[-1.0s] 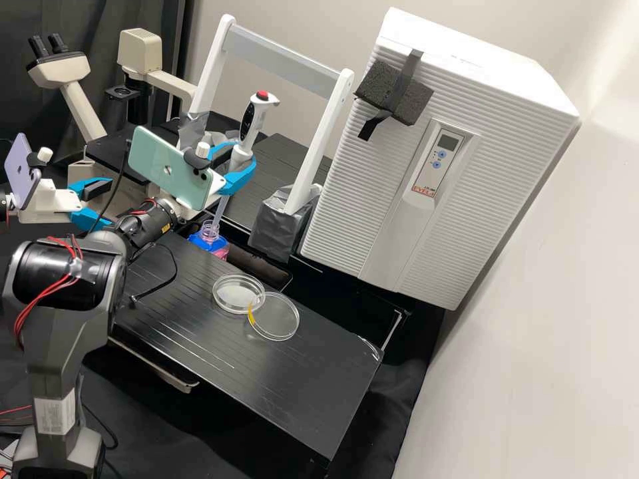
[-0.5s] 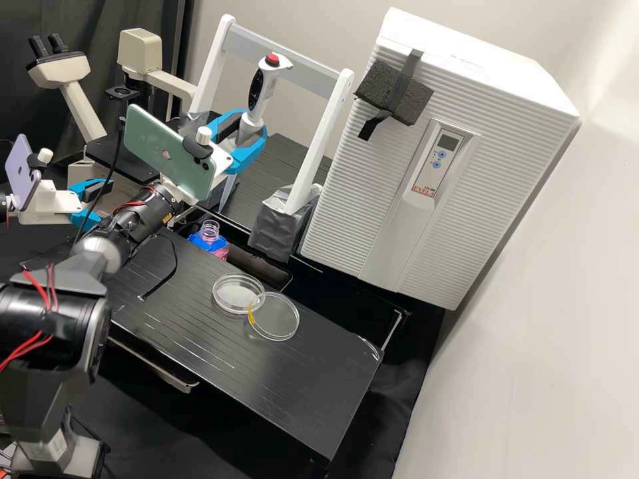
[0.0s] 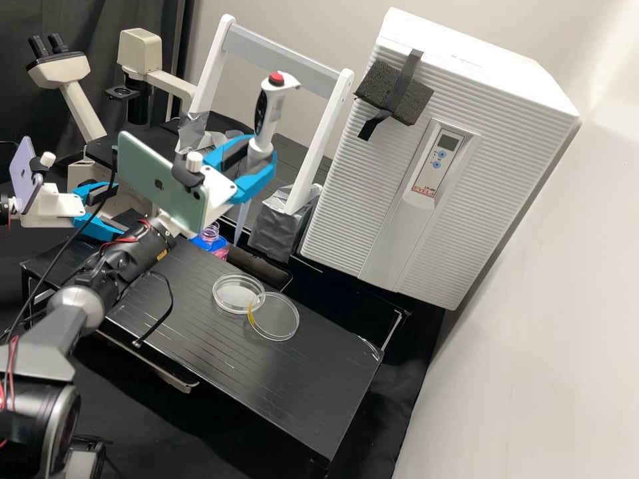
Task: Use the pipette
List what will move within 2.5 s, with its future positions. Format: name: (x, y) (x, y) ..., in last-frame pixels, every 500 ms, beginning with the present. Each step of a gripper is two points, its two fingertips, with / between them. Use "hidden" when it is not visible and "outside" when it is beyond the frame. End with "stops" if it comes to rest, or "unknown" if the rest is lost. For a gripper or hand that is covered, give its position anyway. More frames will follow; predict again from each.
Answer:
white pipette with red button: (261, 147) (275, 176) (261, 148) (246, 119) (241, 99) (249, 92)
robot's left gripper: (126, 233)/(107, 188) (126, 234)/(108, 188) (126, 237)/(109, 190) (134, 204)/(117, 157) (127, 167)/(105, 124) (128, 146)/(107, 103)
robot's right gripper: (270, 158)/(247, 141) (283, 187)/(262, 168) (281, 188)/(260, 169) (256, 121)/(230, 107) (260, 100)/(235, 90) (263, 88)/(239, 79)

